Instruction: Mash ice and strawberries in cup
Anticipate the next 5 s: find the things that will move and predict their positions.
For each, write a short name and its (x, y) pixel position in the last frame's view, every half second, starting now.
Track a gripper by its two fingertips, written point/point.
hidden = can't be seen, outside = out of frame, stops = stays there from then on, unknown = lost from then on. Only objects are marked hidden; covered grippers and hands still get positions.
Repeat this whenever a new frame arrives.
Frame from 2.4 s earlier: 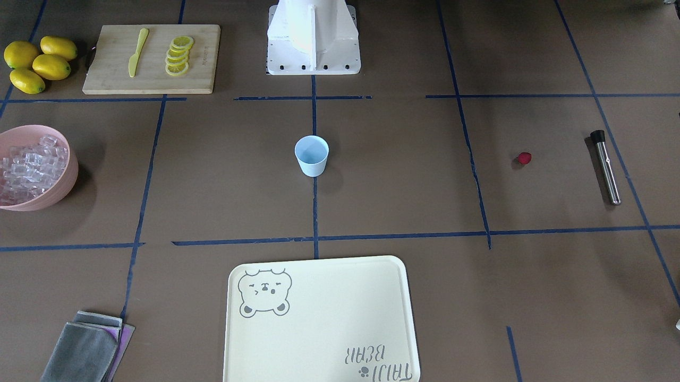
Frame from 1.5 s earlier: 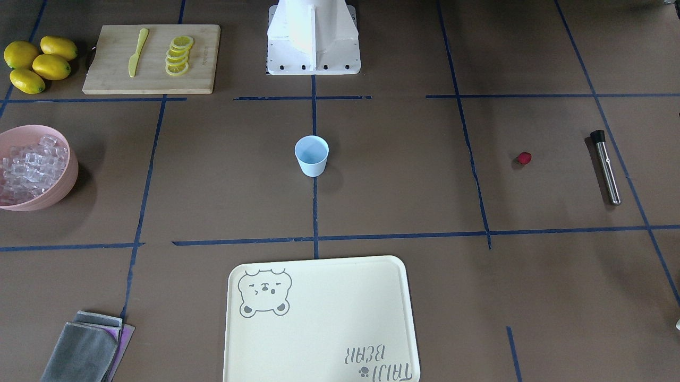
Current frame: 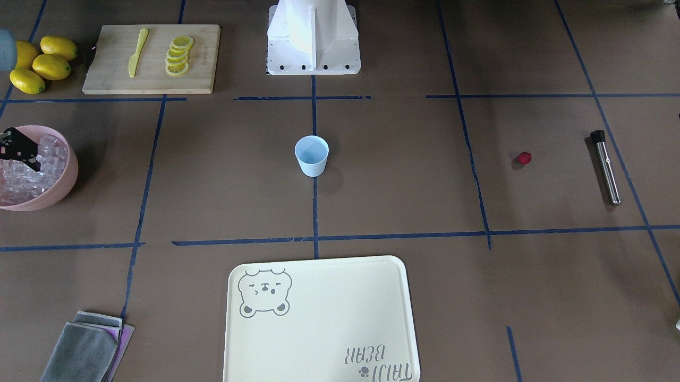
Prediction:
clear ice cube: (31, 178) (31, 178) (31, 178) (31, 178) (31, 177) (32, 172) (67, 168) (146, 163) (215, 157) (273, 149) (317, 143)
robot's right gripper: (39, 170)/outside (45, 175)/(8, 185) (47, 175)/(15, 184) (46, 175)/(19, 183) (47, 175)/(25, 181) (43, 176)/(33, 179) (46, 165)/(36, 168) (126, 164)/(115, 167) (247, 155)/(237, 157) (317, 147)/(307, 148) (325, 146)/(307, 147)

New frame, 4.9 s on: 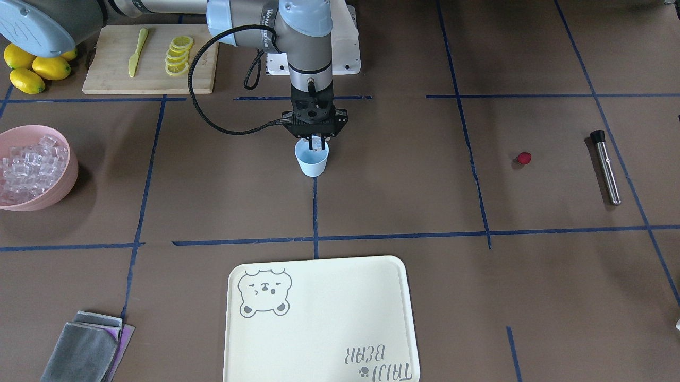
robot's left gripper: outside outside outside outside outside outside outside outside outside/(673, 128) stops
robot's right gripper: (324, 146)/(313, 147) (333, 143)/(297, 145) (337, 140)/(298, 143) (337, 141)/(298, 144) (332, 142)/(293, 144) (327, 145)/(287, 147) (319, 152)/(279, 154) (288, 154)/(247, 155) (194, 164)/(149, 168) (71, 152)/(20, 159) (17, 139)/outside

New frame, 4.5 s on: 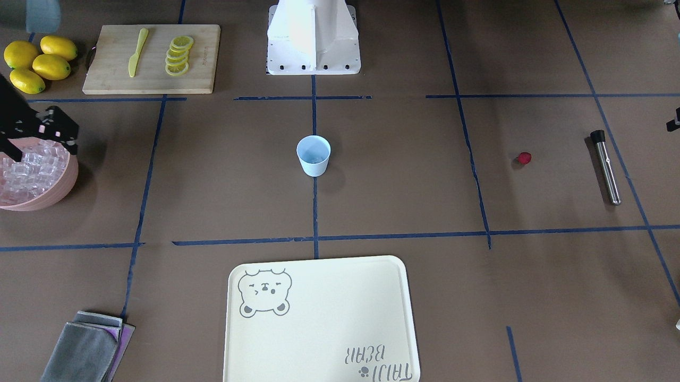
clear ice cube: (33, 159) (33, 159) (33, 159) (33, 159) (33, 159) (33, 159) (32, 157) (32, 155) (59, 150) (121, 145) (246, 142)
robot's right gripper: (78, 154)/(28, 160) (18, 139)/outside (29, 148)/outside (48, 151)/(14, 154) (50, 156)/(21, 158) (47, 159)/(24, 161) (43, 156)/(22, 158) (41, 154)/(31, 155) (46, 139)/(35, 140) (121, 143)/(109, 146) (250, 139)/(239, 140)

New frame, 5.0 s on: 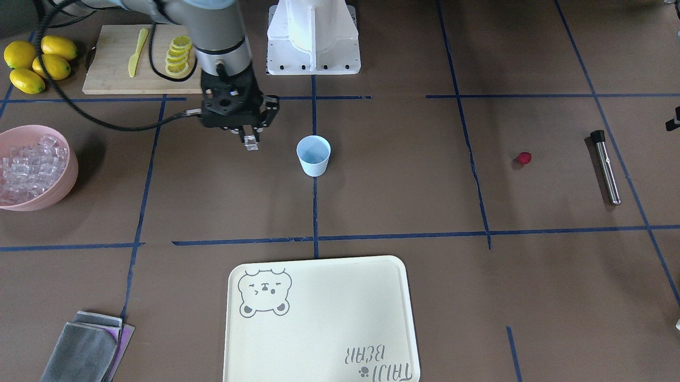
clear ice cube: (251, 142) (286, 141) (310, 140) hidden hidden hidden hidden hidden hidden hidden hidden
robot's right gripper: (254, 139)/(243, 140) (318, 135)/(309, 135) (316, 137)/(306, 137) (334, 134)/(296, 135) (297, 150)/(255, 151) (154, 153)/(105, 159) (55, 153)/(5, 162) (39, 168)/outside (36, 169)/outside (37, 168)/outside (40, 167)/outside

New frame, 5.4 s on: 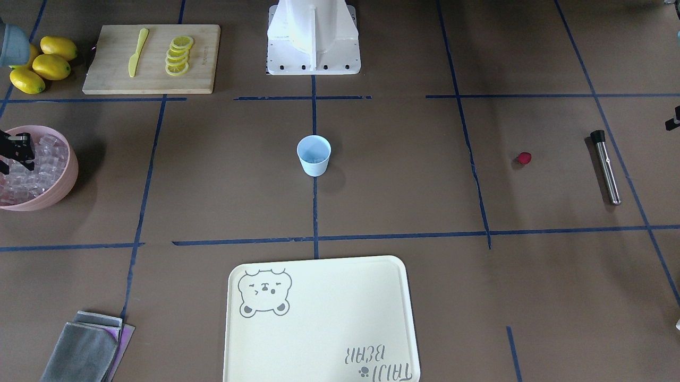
clear ice cube: (19, 170) (19, 170) (17, 150) (94, 146) (195, 148) (276, 150) (298, 155) (313, 159) hidden hidden hidden
robot's right gripper: (35, 168)/(9, 173) (29, 169)/(16, 172) (30, 153)/(16, 155) (53, 145)/(39, 148) (195, 155)/(182, 156) (295, 145)/(283, 145) (317, 141)/(306, 140) (327, 140)/(296, 139) (313, 153)/(272, 151) (194, 186)/(145, 190) (1, 185)/outside

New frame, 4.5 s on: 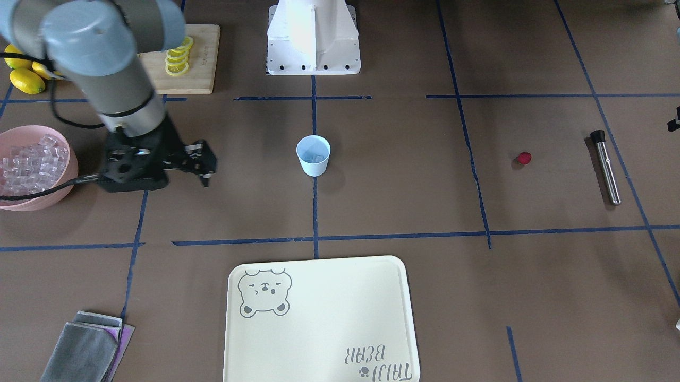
red strawberry: (524, 158) (524, 158) (524, 158) (524, 158) hidden hidden hidden (524, 158) (526, 159) (514, 158) (503, 157)
robot's left gripper: outside/(671, 128) outside/(675, 137) outside/(678, 147) outside/(666, 155) (622, 178)/(584, 172) (558, 173)/(524, 170) (549, 164)/(516, 161) (545, 162)/(512, 159) (531, 164)/(520, 163) (529, 163)/(519, 162) (507, 162)/(495, 161)
robot's right gripper: (207, 184)/(159, 187) (16, 187)/outside outside outside stops

